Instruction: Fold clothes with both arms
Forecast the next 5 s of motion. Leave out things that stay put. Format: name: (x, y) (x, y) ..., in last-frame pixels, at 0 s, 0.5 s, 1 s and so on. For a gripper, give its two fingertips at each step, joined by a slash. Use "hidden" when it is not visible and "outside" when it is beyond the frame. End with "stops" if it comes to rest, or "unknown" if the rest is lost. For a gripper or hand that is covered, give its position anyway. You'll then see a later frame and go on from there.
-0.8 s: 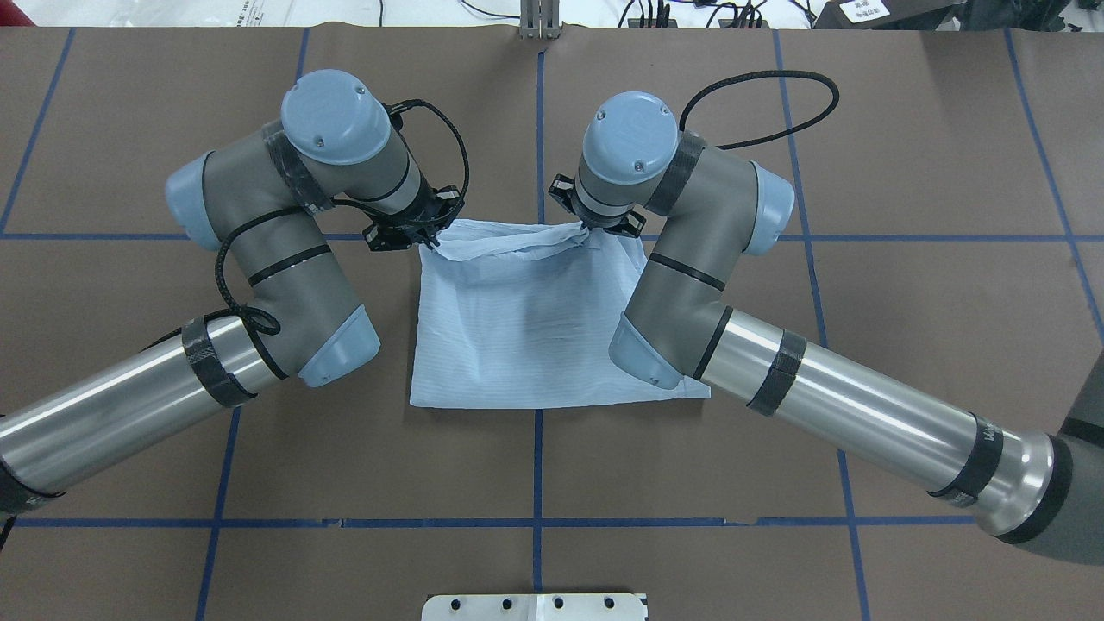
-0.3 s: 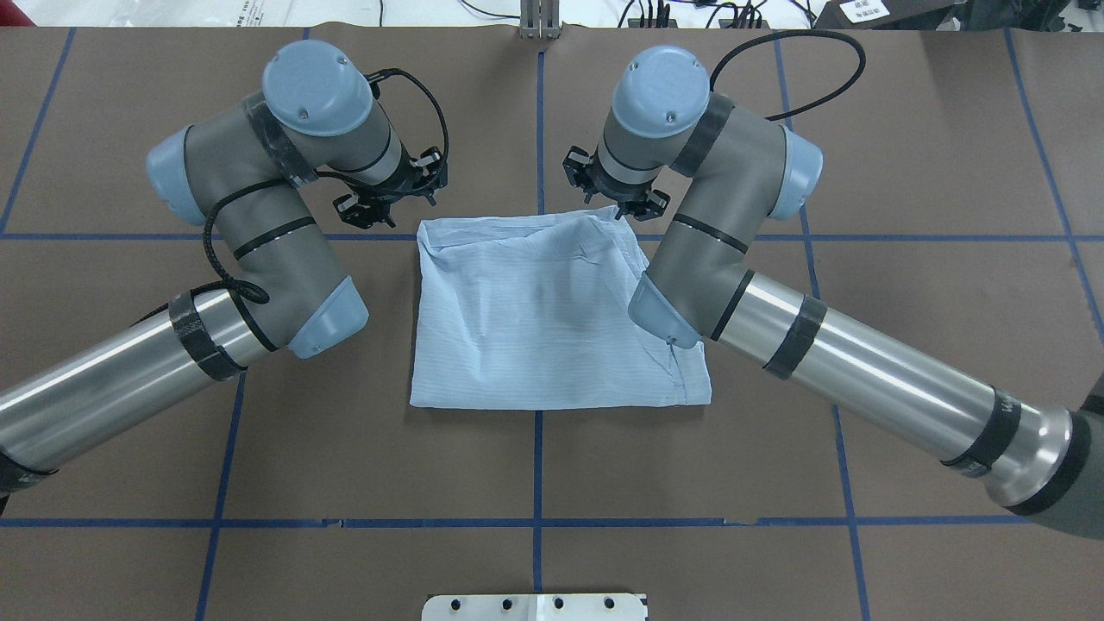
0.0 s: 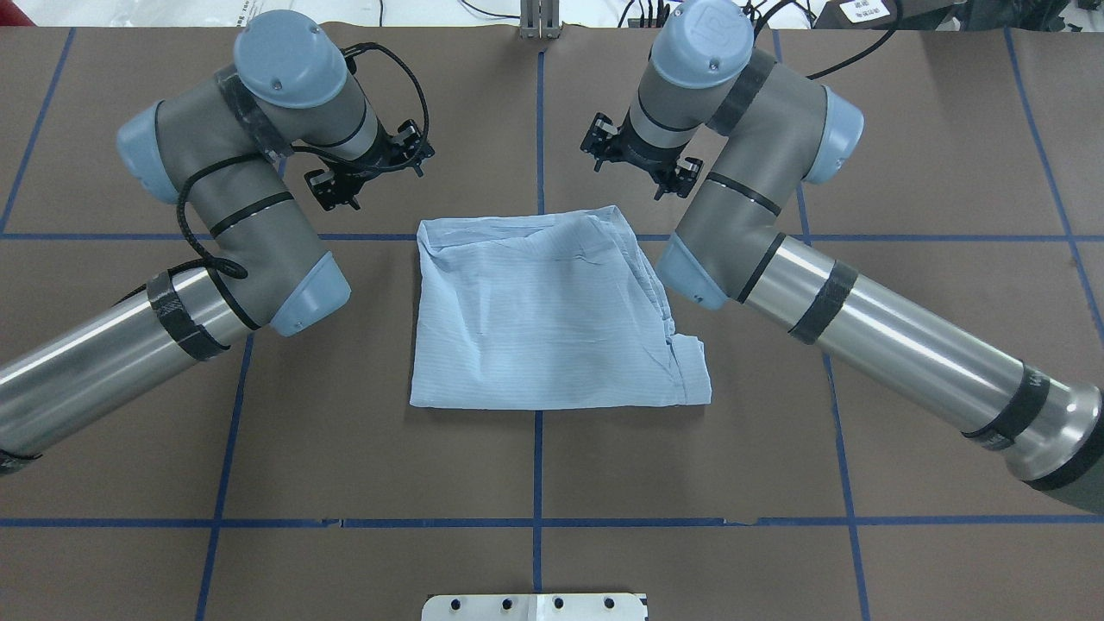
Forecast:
robot's left gripper: (358, 203)/(415, 174) (266, 171)/(334, 156) (65, 123)/(145, 129) outside outside outside outside outside outside outside outside
robot's right gripper: (604, 170)/(654, 194) (730, 127)/(793, 142) (927, 108)/(998, 105) outside outside outside outside outside outside outside outside

